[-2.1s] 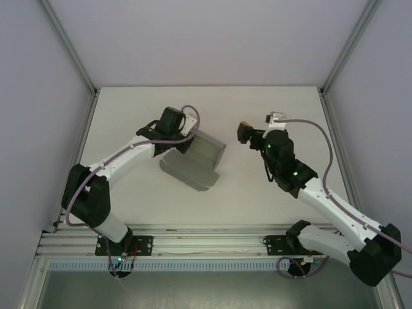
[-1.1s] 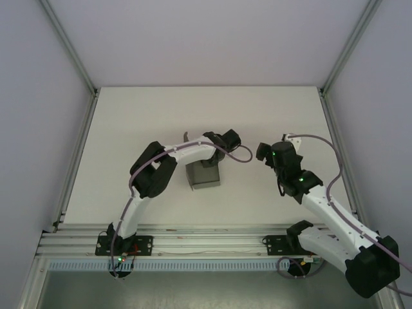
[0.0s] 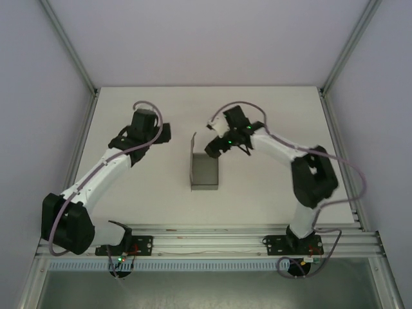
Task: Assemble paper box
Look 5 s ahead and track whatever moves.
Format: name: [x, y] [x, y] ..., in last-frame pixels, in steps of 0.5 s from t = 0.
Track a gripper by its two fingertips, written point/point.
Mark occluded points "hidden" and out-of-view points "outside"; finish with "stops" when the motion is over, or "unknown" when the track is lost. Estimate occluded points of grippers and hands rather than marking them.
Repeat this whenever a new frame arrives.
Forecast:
gray paper box: [203, 169] [203, 167] [201, 159] [207, 152] [212, 151] [212, 151] [213, 150] [213, 148] [212, 142] [212, 138] [207, 139]
left gripper: [168, 135]/[142, 134] [160, 141]/[133, 144] [165, 141]/[138, 143] [173, 146]/[146, 143] [191, 155]/[172, 140] [191, 154]/[176, 141] [188, 158]/[168, 145] [186, 159]/[163, 147] [183, 155]/[158, 147] [180, 148]/[151, 144] [186, 143]/[160, 138]
right gripper: [209, 153]/[225, 143] [205, 160]/[212, 156] [204, 158]/[211, 156] [209, 157]/[217, 153] [222, 143]/[234, 139] [228, 146]/[234, 142] [227, 151]/[232, 148] [225, 155]/[230, 152] [224, 152]/[229, 150] [225, 149]/[230, 147] [219, 151]/[225, 148]

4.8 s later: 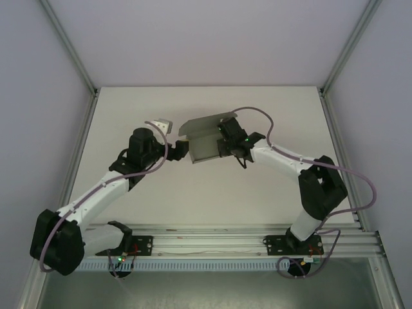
gray paper box: [209, 138] [205, 140] [203, 141] [208, 143] [209, 150] [208, 153] [208, 153] [207, 152] [208, 148] [208, 144] [205, 146]
left gripper: [187, 145]/[159, 140] [185, 140]/[162, 135] [185, 138]/[164, 132] [189, 147]/[164, 139] [188, 151]/[161, 144] [187, 148]/[162, 140] [189, 147]/[170, 135] [184, 147]/[177, 138] [185, 146]/[183, 141] [192, 144]/[189, 140] [194, 148]/[188, 144]
right gripper: [221, 150]/[227, 148] [215, 152]/[222, 149] [212, 154]/[219, 151] [217, 156]/[224, 153] [214, 162]/[221, 159] [212, 155]/[231, 150] [221, 142]/[233, 137] [227, 143]/[233, 139] [227, 141]/[231, 138] [221, 139]/[225, 137] [214, 147]/[221, 144]

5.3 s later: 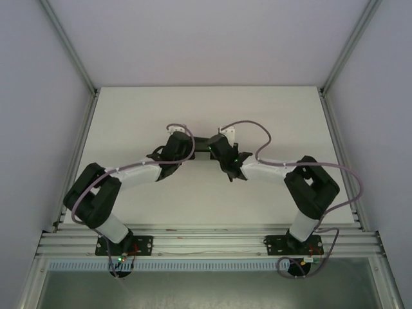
gray paper box: [203, 148] [202, 156] [196, 160] [201, 160] [205, 161] [206, 164] [204, 163] [204, 158] [213, 147] [214, 152] [214, 151]
left gripper: [192, 154]/[185, 149] [200, 152]/[175, 149] [187, 142]/[174, 136] [187, 151]/[178, 145] [187, 158]/[183, 153] [189, 155]/[185, 151] [187, 156]/[184, 152] [195, 149]/[179, 143] [204, 168]/[191, 139] [203, 165]/[196, 141] [202, 162]/[198, 145]
right gripper: [212, 154]/[223, 151] [211, 161]/[224, 155] [208, 165]/[222, 158] [214, 166]/[233, 159] [219, 164]/[241, 159] [218, 151]/[230, 153] [211, 154]/[225, 164] [213, 149]/[227, 163] [224, 139]/[233, 153] [221, 141]/[230, 157] [220, 140]/[228, 159]

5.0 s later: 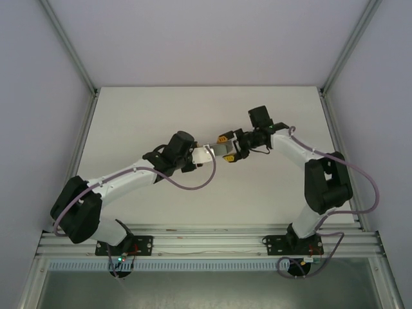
gray paper box: [214, 151] [212, 156] [212, 164] [212, 163] stops
left gripper: [202, 162]/[198, 145] [199, 167]/[197, 150] [195, 173]/[196, 158] [199, 171]/[198, 157] [200, 170]/[199, 156] [202, 170]/[200, 156] [202, 169]/[200, 155] [205, 169]/[200, 153] [206, 168]/[197, 149] [199, 164]/[195, 151] [195, 161]/[194, 152]
right gripper: [220, 140]/[228, 159] [240, 130]/[260, 146] [236, 150]/[254, 148] [232, 158]/[237, 153] [233, 158]/[237, 154] [232, 159]/[237, 156] [232, 158]/[237, 155] [232, 156]/[237, 154] stops

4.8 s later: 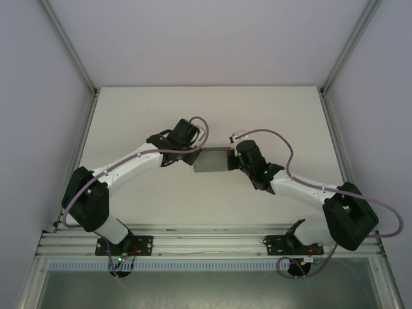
left gripper: [195, 162]/[193, 153] [196, 160]/[194, 152] [197, 158]/[195, 152] [197, 158]/[195, 152] [197, 161]/[194, 155] [196, 164]/[193, 158] [200, 158]/[184, 154] [197, 156]/[189, 153] [194, 157]/[189, 154] [192, 143]/[168, 141] [170, 150]/[140, 153]
right gripper: [230, 154]/[236, 153] [230, 155]/[235, 154] [229, 157]/[235, 155] [229, 158]/[234, 156] [228, 158]/[234, 156] [228, 158]/[234, 156] [227, 157]/[234, 156] [228, 157]/[235, 156] [228, 156]/[240, 154] [216, 147]/[241, 145] [216, 167]/[226, 148]

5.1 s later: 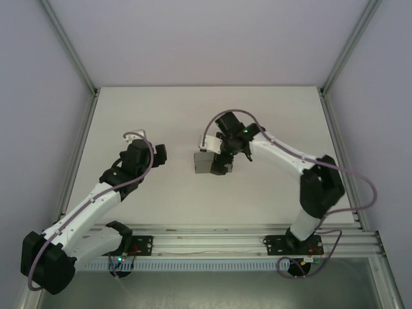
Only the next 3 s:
gray paper box: [214, 162] [212, 160] [211, 153] [210, 156] stops
left gripper: [164, 153]/[135, 156] [164, 153]/[133, 157] [162, 153]/[131, 158] [162, 152]/[131, 157] [153, 150]/[121, 156] [145, 147]/[112, 154] [141, 143]/[109, 150]
right gripper: [217, 173]/[223, 149] [214, 167]/[217, 151] [209, 162]/[213, 144] [211, 173]/[218, 147] [242, 163]/[263, 152] [270, 151]/[301, 155] [280, 141]/[311, 151]

